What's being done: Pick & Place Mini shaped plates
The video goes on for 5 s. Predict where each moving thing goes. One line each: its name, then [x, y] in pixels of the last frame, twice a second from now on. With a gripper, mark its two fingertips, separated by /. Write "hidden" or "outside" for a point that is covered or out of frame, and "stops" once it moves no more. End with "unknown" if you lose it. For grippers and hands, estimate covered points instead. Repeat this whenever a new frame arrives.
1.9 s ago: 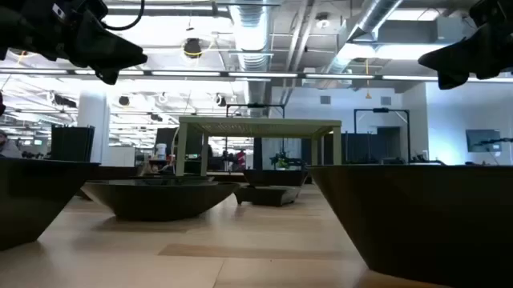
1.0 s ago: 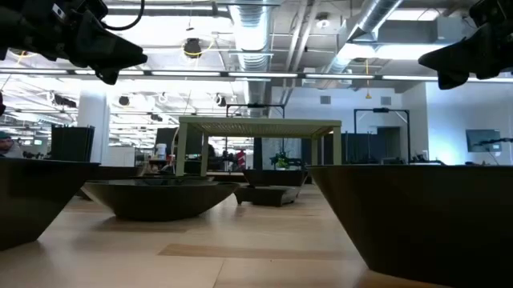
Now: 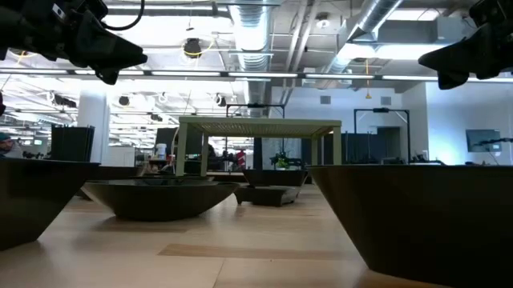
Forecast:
robot's left gripper: [147, 60]/[143, 54] [147, 60]/[143, 54] [147, 60]/[143, 54] [147, 60]/[143, 54] [147, 60]/[143, 54] [147, 60]/[142, 54] [151, 37]/[147, 29] outside outside [161, 37]/[153, 23] [82, 161]/[69, 160]
robot's right gripper: [419, 61]/[419, 61] [419, 61]/[419, 61] [419, 61]/[419, 61] [419, 61]/[419, 61] [419, 61]/[419, 61] [419, 61]/[419, 61] [419, 60]/[419, 60] [419, 23]/[419, 23] outside [414, 2]/[409, 6] [412, 10]/[407, 13]

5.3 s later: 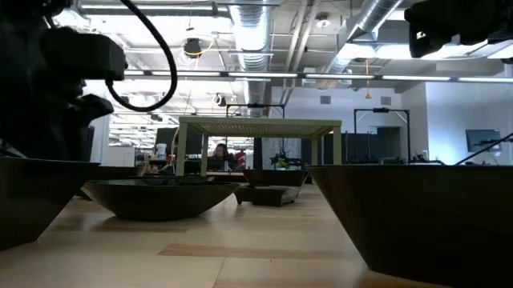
small black square plate: [91, 190] [91, 188] [93, 188] [164, 134] [246, 72] [225, 111] [215, 120] [207, 119] [207, 120] [207, 120] hidden
robot's left gripper: [83, 181]/[70, 185] [90, 186]/[78, 190] [95, 191]/[86, 194] [175, 92]/[175, 92] [249, 74]/[249, 74] [228, 107]/[228, 107] [217, 116]/[217, 116] [213, 101]/[212, 106] [217, 29]/[217, 24] [225, 81]/[222, 76] [260, 158]/[259, 156]
robot's right gripper: [412, 10]/[407, 13] [412, 9]/[407, 12] [412, 9]/[407, 12] [412, 9]/[407, 12] [412, 9]/[407, 12] [413, 12]/[408, 15] [430, 2]/[424, 7] outside/[420, 4] [410, 18]/[402, 23] [402, 19]/[381, 35] [401, 18]/[381, 34]

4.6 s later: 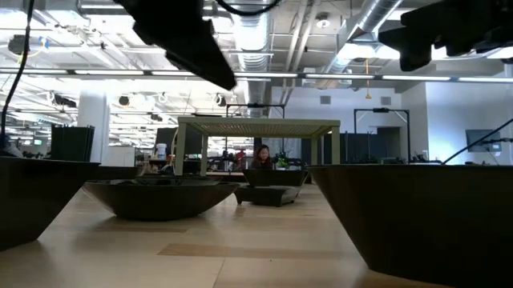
small black square plate: [267, 196] [267, 196] [269, 190] [271, 188] [271, 190] [272, 193] [263, 132] [253, 55] [223, 60] [208, 96] [208, 109]
robot's left gripper: [236, 88]/[234, 83] [263, 160]/[262, 159] [259, 196]/[259, 199] [266, 192]/[267, 195] [272, 187]/[270, 192] [265, 193]/[263, 198] [268, 190]/[268, 190] [257, 31]/[257, 32] [212, 57]/[212, 57] [204, 94]/[204, 94] [204, 104]/[204, 104]

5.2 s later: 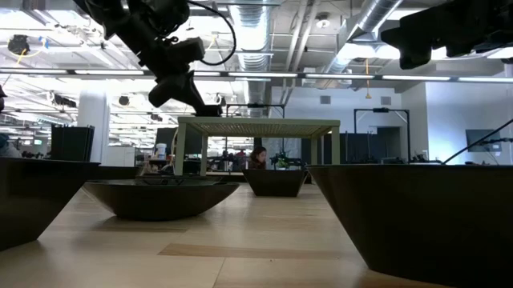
robot's left gripper: [204, 107]/[204, 107] [206, 104]/[206, 104] [205, 103]/[205, 106] [224, 82]/[225, 84] [214, 34]/[214, 31] [216, 8]/outside outside outside outside outside outside
robot's right gripper: [400, 24]/[382, 35] [400, 23]/[382, 35] [400, 23]/[382, 35] [399, 18]/[382, 31] [398, 6]/[381, 20] outside/[394, 15] outside/[394, 3] outside/[402, 8] outside/[404, 8] outside/[403, 4] outside/[403, 4]

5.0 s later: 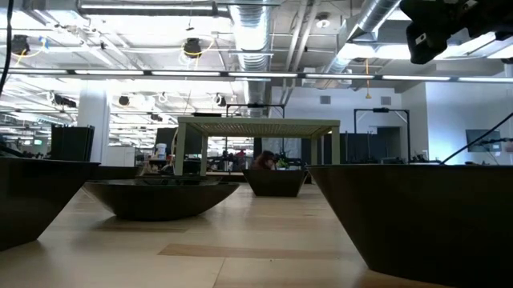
small black square plate: hidden hidden hidden hidden hidden [3, 98] [11, 94] [13, 88] [15, 87] [18, 88] [21, 90]
robot's left gripper: outside outside [84, 132]/[83, 132] outside outside outside outside outside outside outside outside
robot's right gripper: outside/[403, 4] outside/[403, 3] outside outside outside stops

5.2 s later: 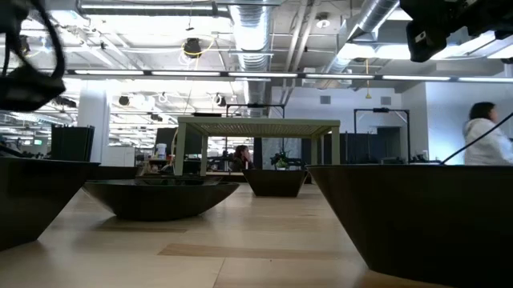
small black square plate: [22, 90] [151, 79] [213, 76] [209, 94] [209, 101] [210, 108] [210, 113] stops
robot's left gripper: outside [164, 72]/[163, 72] [212, 73]/[212, 73] [209, 94]/[209, 95] [211, 111]/[211, 111] [210, 108]/[210, 108] [214, 104]/[214, 106] [220, 100]/[221, 102] [237, 75]/[238, 74] [216, 24]/[216, 10] [224, 34]/[224, 19]
robot's right gripper: outside/[403, 2] outside/[403, 1] outside/[403, 6] outside/[403, 11] outside/[403, 11] outside/[404, 17] outside/[404, 16] outside/[404, 16] outside/[404, 16] outside/[406, 15] [383, 72]/[368, 80]

